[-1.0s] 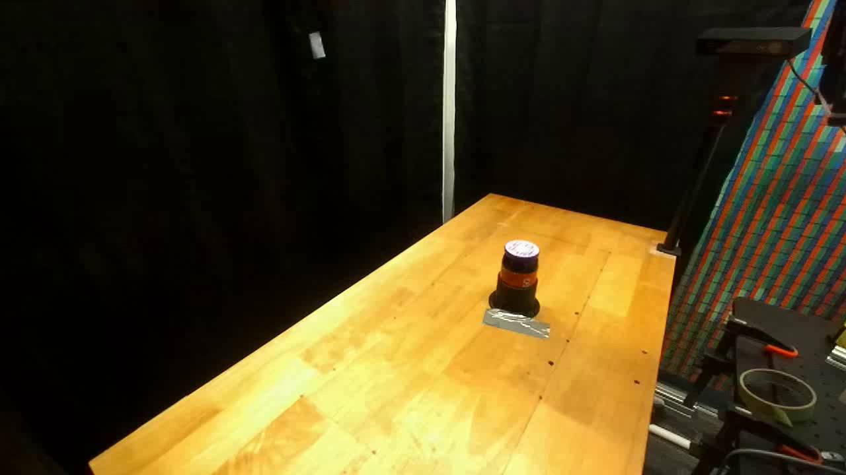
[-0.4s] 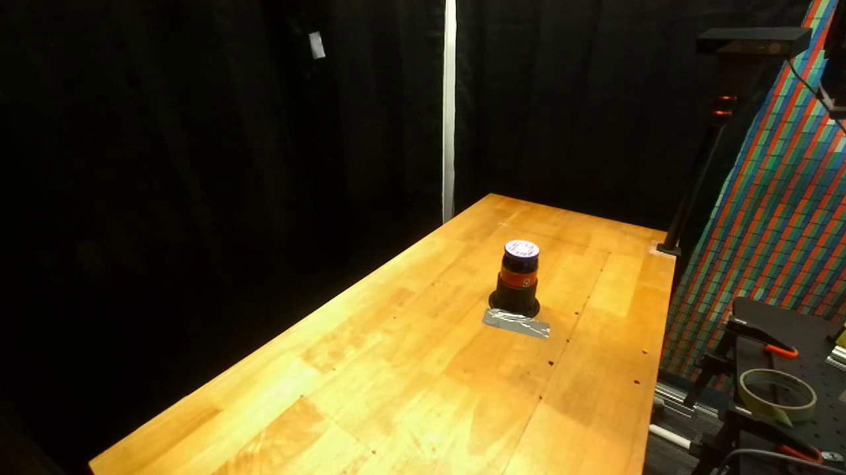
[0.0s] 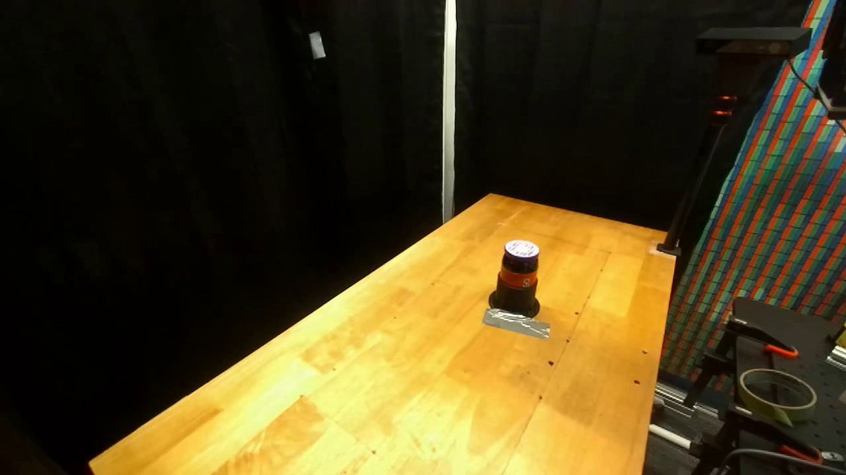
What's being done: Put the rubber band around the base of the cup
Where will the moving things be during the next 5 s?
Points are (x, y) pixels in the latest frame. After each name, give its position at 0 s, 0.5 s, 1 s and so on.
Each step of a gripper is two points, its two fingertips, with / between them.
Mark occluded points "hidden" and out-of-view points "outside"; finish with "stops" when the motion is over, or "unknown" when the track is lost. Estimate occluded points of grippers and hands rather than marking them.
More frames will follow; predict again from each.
thin rubber band: (834, 110) (701, 114) (559, 177) (533, 219) (524, 236) (509, 245) (505, 249) (511, 253) (519, 259) (526, 265) (530, 265)
gripper: (823, 95)/(837, 115) (688, 105)/(691, 128) (565, 165)/(554, 192) (542, 208)/(526, 232) (536, 226)/(514, 248) (523, 238)/(497, 258) (519, 245)/(492, 264) (529, 244)/(502, 261) (546, 247)/(519, 264) (547, 259)/(518, 277) (546, 258)/(515, 277)

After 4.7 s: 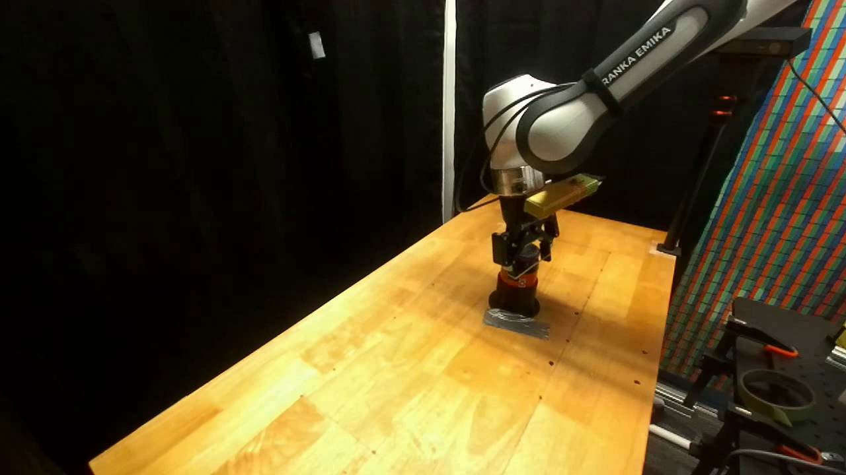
gripper: (546, 260)/(516, 278) (547, 253)/(515, 273) (554, 249)/(529, 263) (559, 271)/(555, 274) (552, 259)/(551, 260) (562, 269)/(560, 270) (559, 270)/(558, 271) (548, 273)/(547, 274) (545, 274)/(543, 275) (549, 269)/(547, 270) (541, 255)/(540, 256)

